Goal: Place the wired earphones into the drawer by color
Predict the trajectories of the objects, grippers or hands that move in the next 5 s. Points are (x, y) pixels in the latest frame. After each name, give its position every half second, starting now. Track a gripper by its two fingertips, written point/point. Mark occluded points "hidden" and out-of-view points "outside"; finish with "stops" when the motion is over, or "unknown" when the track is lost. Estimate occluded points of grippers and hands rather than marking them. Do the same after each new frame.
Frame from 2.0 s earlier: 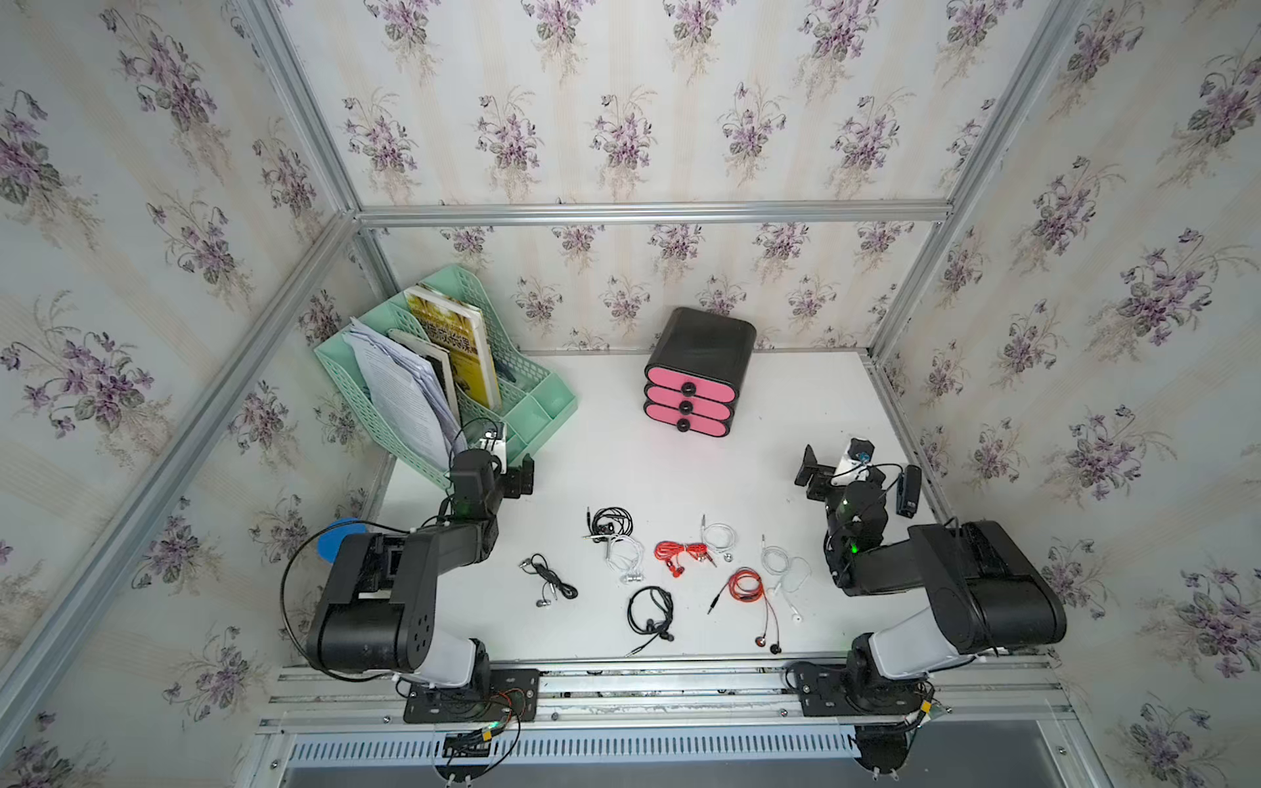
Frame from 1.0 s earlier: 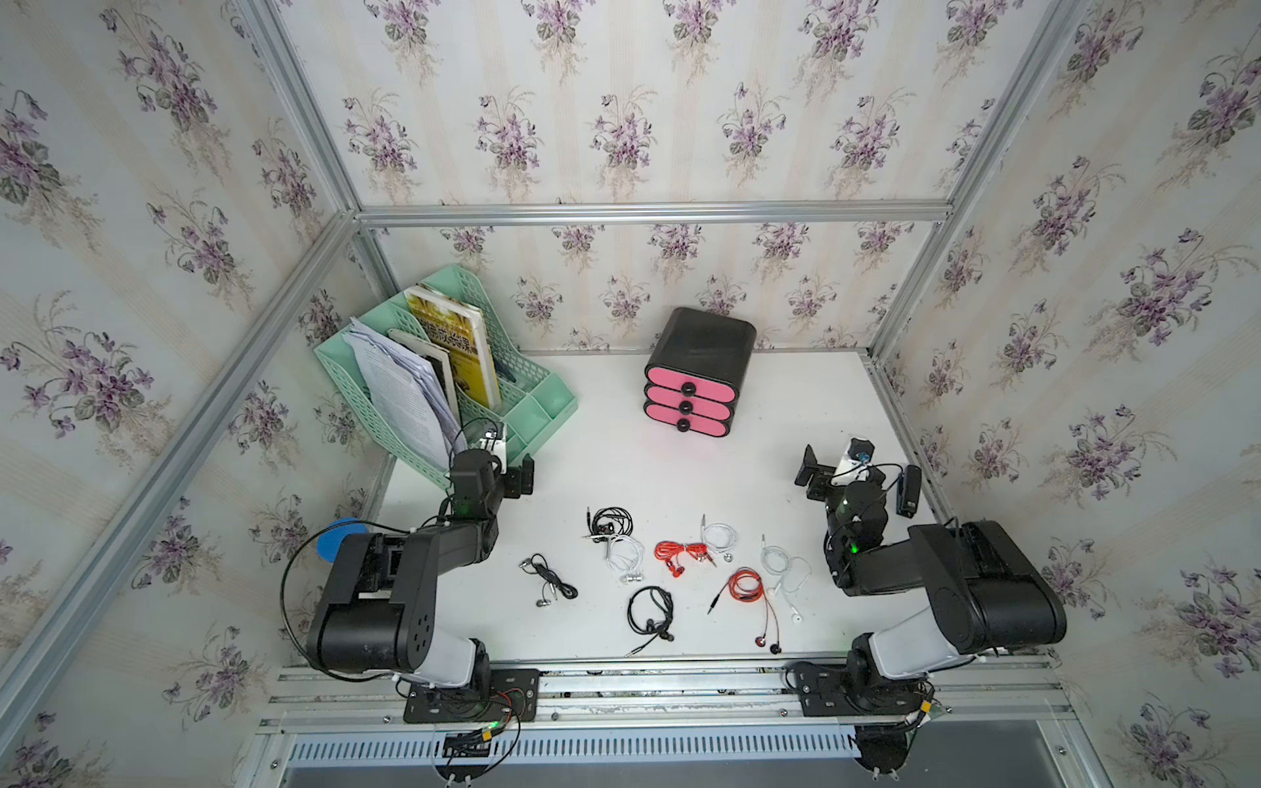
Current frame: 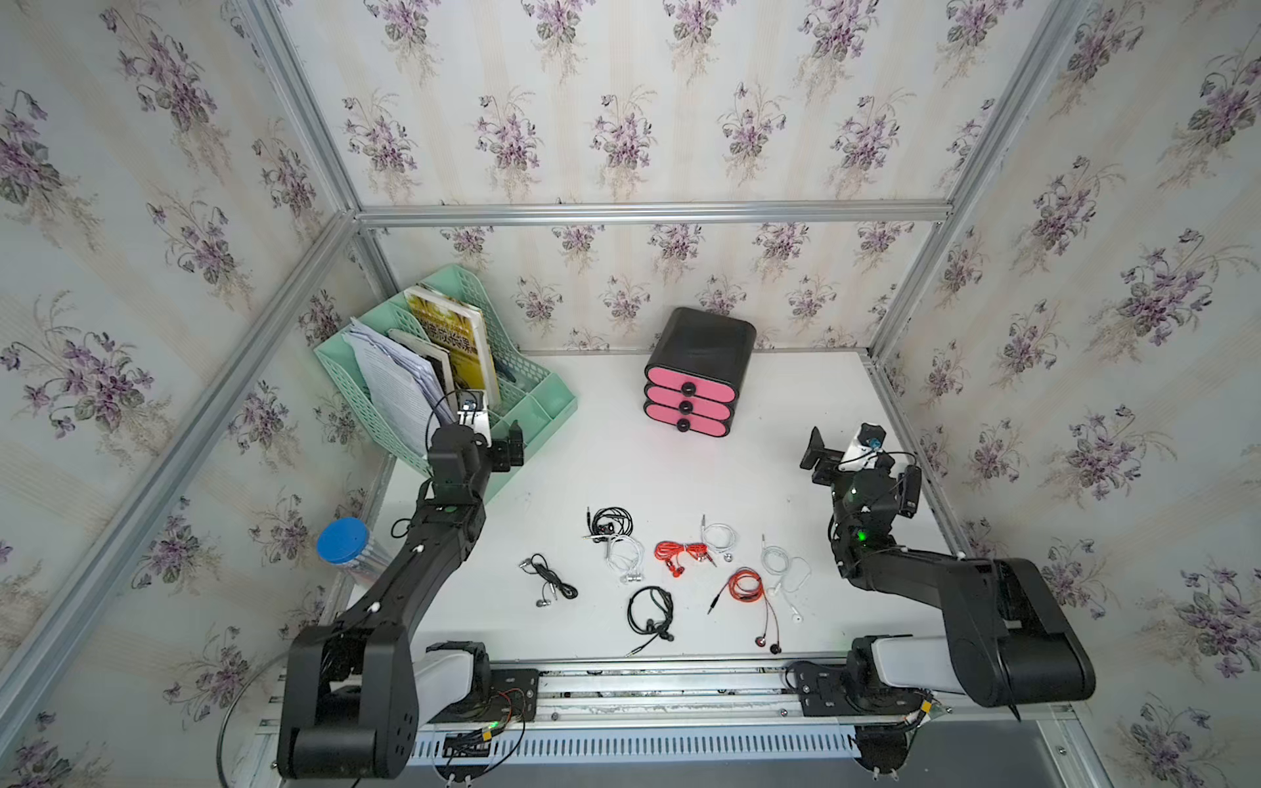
robot's left gripper: (465, 423)/(516, 424) (477, 429)/(523, 417) (567, 417)/(606, 408) (620, 411)/(656, 398) (651, 401)/(680, 386) (670, 398)/(692, 387) (678, 392)/(693, 383) (685, 390)/(696, 383) (686, 390)/(696, 384) (683, 401)/(693, 396) (674, 410)/(684, 405)
robot's right gripper: (816, 430)/(867, 440) (808, 414)/(855, 425) (784, 423)/(825, 428) stops

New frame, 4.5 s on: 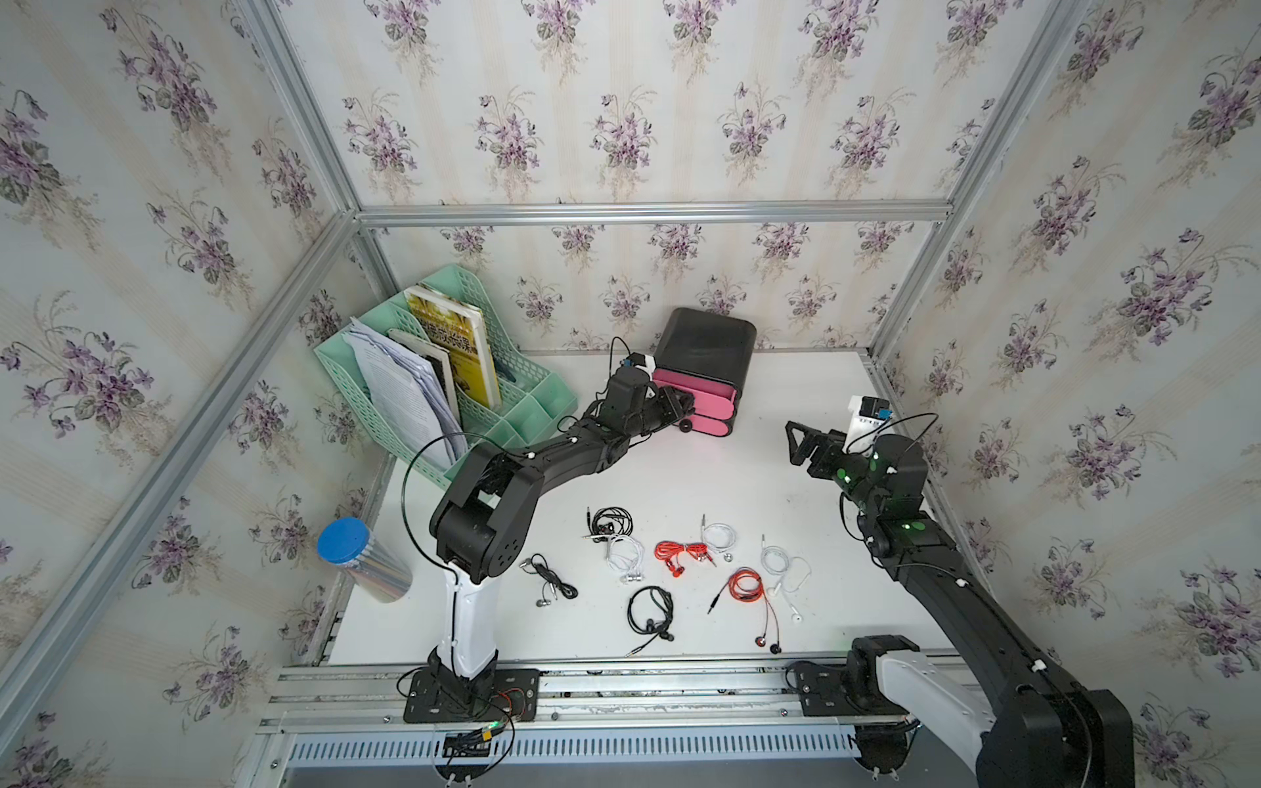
robot's left gripper: (683, 402)/(693, 397) (674, 411)/(684, 406) (666, 418)/(676, 413) (663, 423)/(677, 417) (658, 427)/(683, 415) (635, 438)/(670, 425) (613, 458)/(652, 450) (600, 460)/(640, 453) (590, 466)/(631, 457) stops
robot's right gripper: (789, 425)/(829, 433) (785, 425)/(826, 432) (777, 429)/(816, 436) (773, 436)/(810, 443) (763, 447)/(797, 455) (697, 523)/(726, 518) (688, 548)/(703, 543) (684, 546)/(699, 537) (676, 552)/(692, 539) (679, 554)/(684, 550) (678, 553)/(683, 548)

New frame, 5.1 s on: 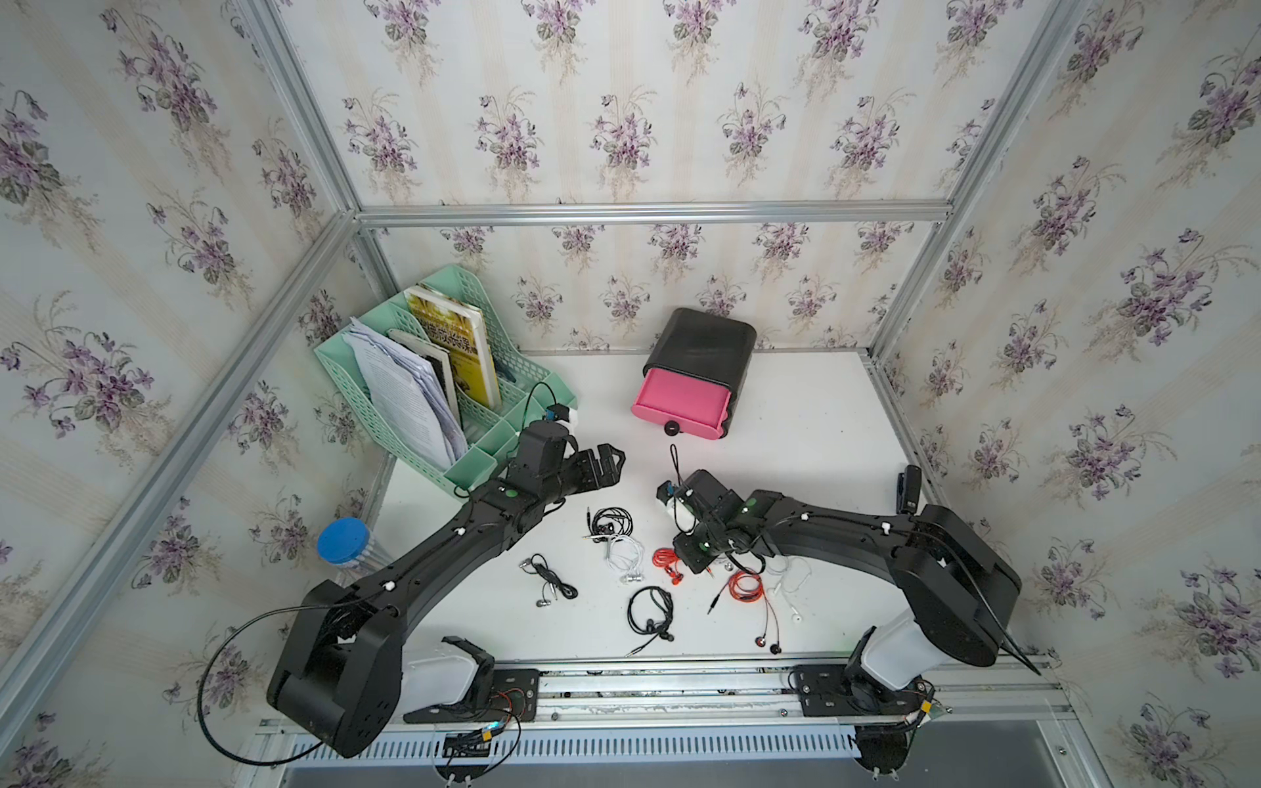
bundled red earphones: (678, 561) (679, 558) (679, 555) (677, 542) (677, 494) (694, 413) (688, 379) (684, 378) (678, 397) stops
robot's right gripper: (677, 554)/(686, 546) (677, 560)/(693, 545) (680, 562)/(692, 551) (683, 552)/(686, 549) (681, 502)/(685, 499) (702, 416)/(706, 414) (696, 384)/(699, 382) (691, 384)/(694, 382) (681, 388)/(690, 383) (685, 380)/(705, 370) (723, 468)/(749, 466)

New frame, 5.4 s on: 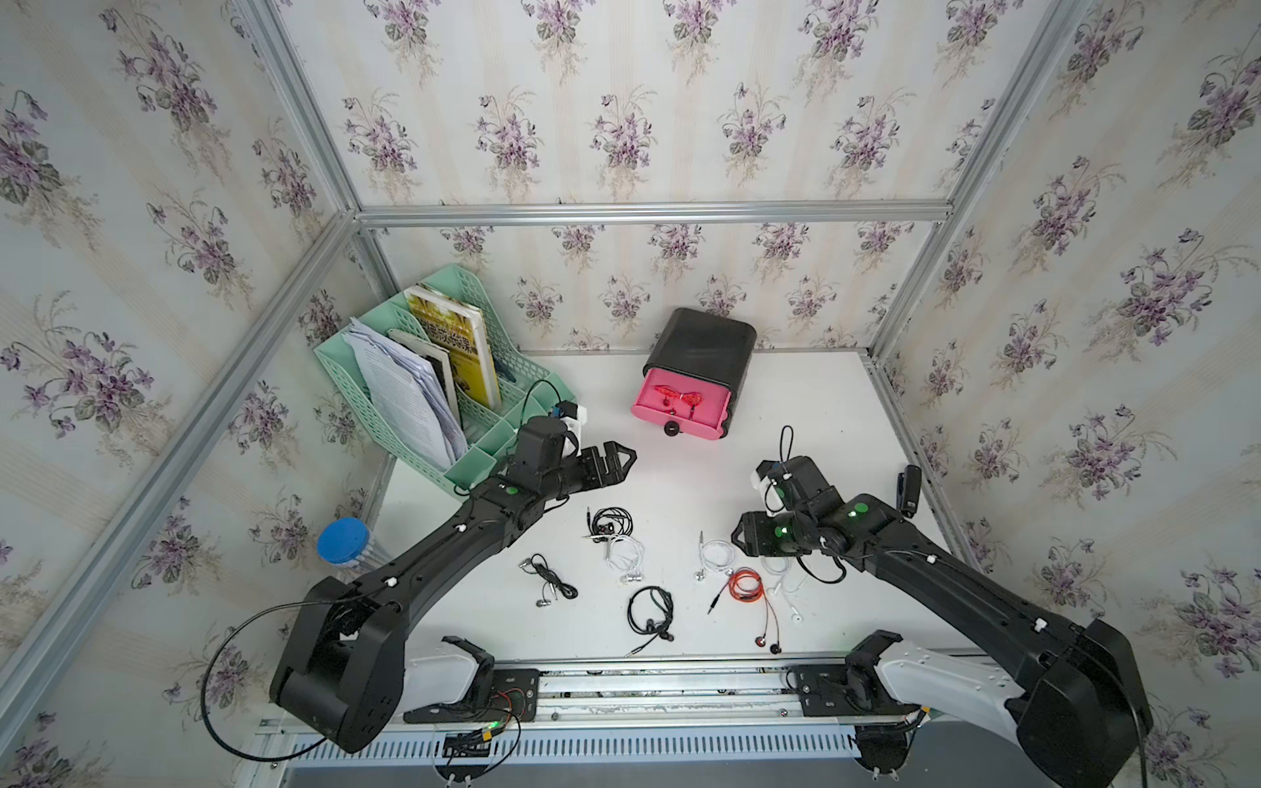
coiled red earphones: (749, 595) (749, 595) (749, 595) (749, 595) (749, 595) (742, 566) (728, 506) (715, 431) (703, 383) (690, 375) (691, 380)
robot's right gripper: (733, 539)/(759, 539) (729, 582)/(751, 582) (726, 586)/(746, 586) (731, 589)/(741, 589) (733, 588)/(736, 588) (731, 557)/(734, 557) (724, 498)/(726, 497) (707, 426)/(710, 426) (697, 372)/(700, 372) (685, 367)/(687, 366) (687, 375)/(690, 375)

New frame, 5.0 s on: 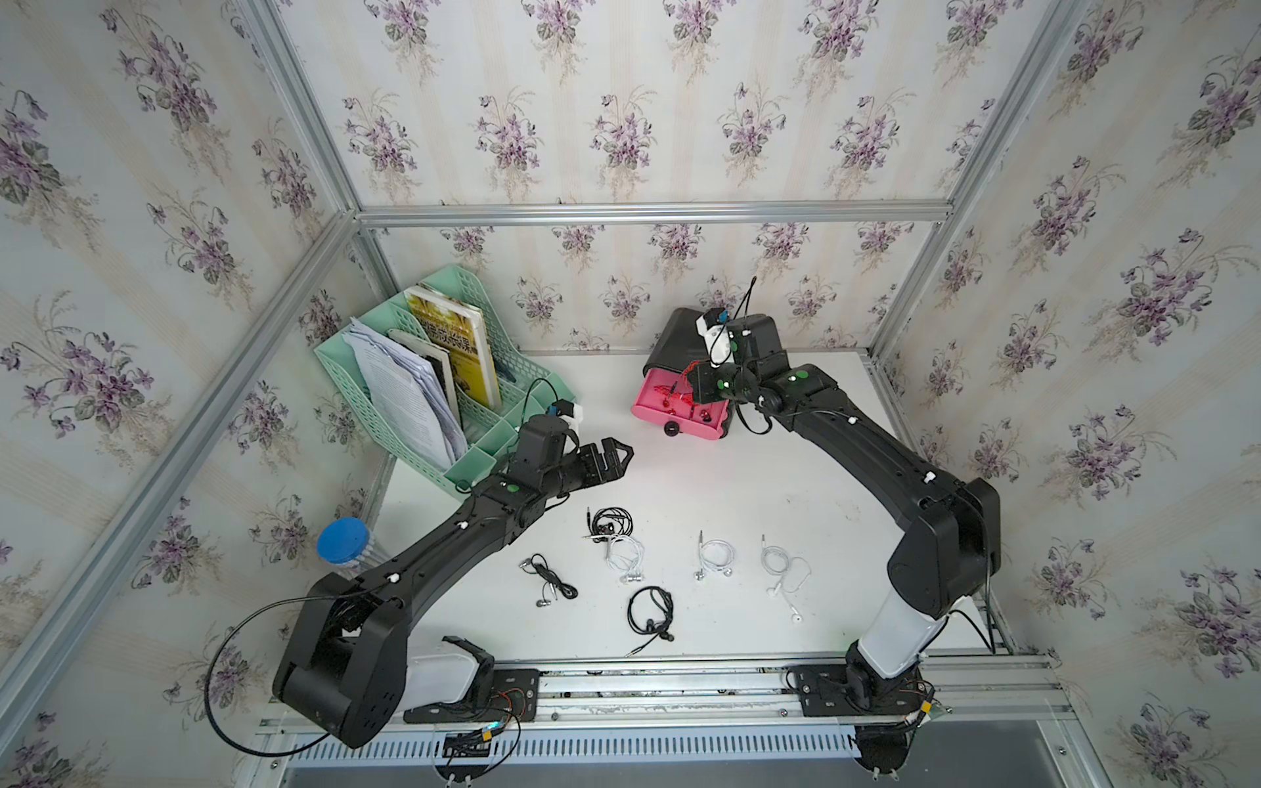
robot's left gripper: (595, 463)/(632, 452) (595, 463)/(632, 452) (595, 463)/(632, 452) (595, 464)/(632, 452) (598, 464)/(635, 451) (599, 465)/(635, 452) (601, 461)/(637, 449) (615, 453)/(648, 438) (639, 437)/(668, 419) (650, 423)/(678, 404) (660, 410)/(687, 391)
robot's right gripper: (687, 376)/(689, 376) (679, 388)/(681, 388) (670, 387)/(672, 387) (662, 377)/(674, 376) (674, 376)/(687, 375) (677, 384)/(689, 383) (675, 385)/(687, 384) (686, 366)/(701, 365) (730, 392)/(760, 392) (733, 398)/(771, 399) (739, 400)/(777, 403)

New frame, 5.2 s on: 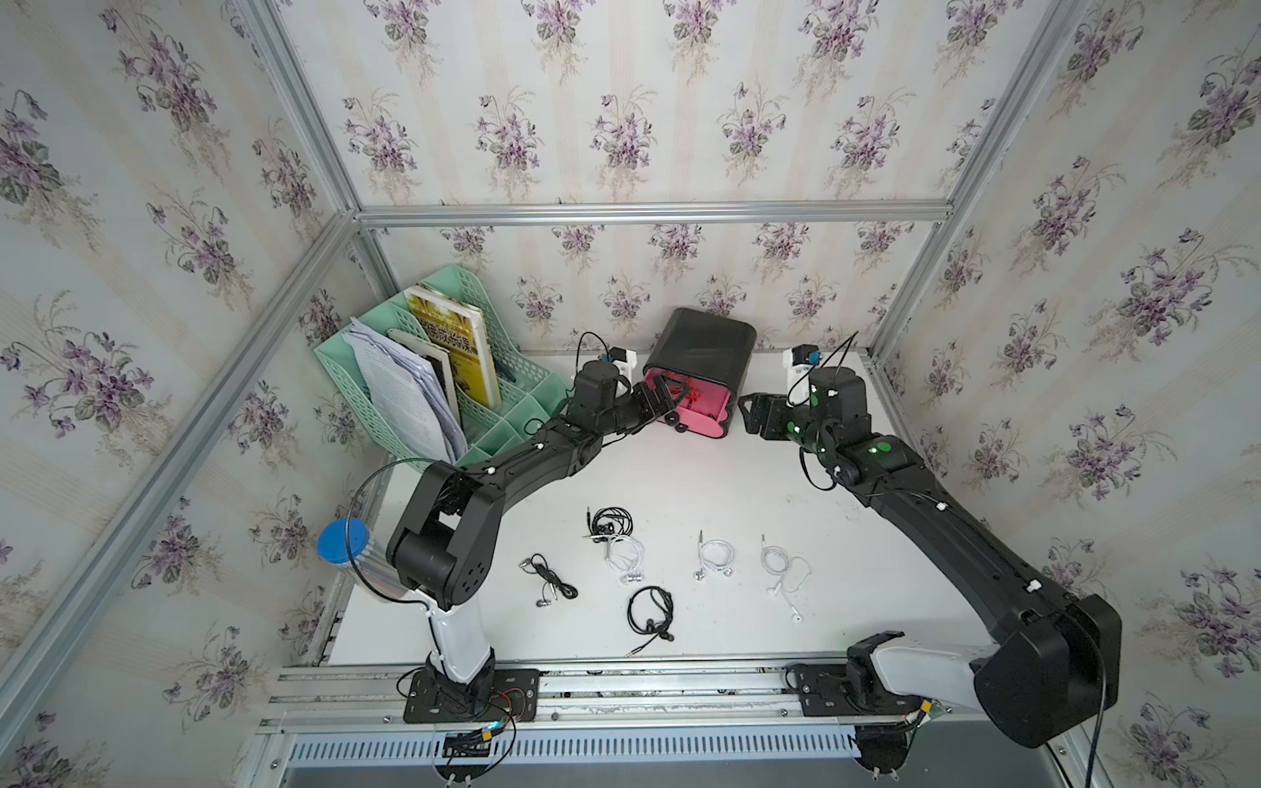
pink top drawer: (684, 394) (690, 385) (692, 378) stops
robot's left gripper: (661, 406)/(689, 388) (669, 392)/(696, 374) (673, 382)/(701, 364) (670, 384)/(698, 366) (656, 412)/(686, 399) (662, 411)/(689, 405) (675, 403)/(693, 399) (682, 405)/(694, 402) (680, 411)/(689, 409) (671, 426)/(681, 424) (666, 440)/(676, 438)
robot's right gripper: (740, 401)/(778, 403) (743, 399)/(781, 401) (745, 404)/(784, 406) (747, 408)/(785, 410) (742, 413)/(779, 415) (742, 418)/(779, 419) (742, 418)/(779, 420) (742, 419)/(779, 421) (742, 419)/(778, 421) (741, 426)/(777, 428) (742, 432)/(778, 434)

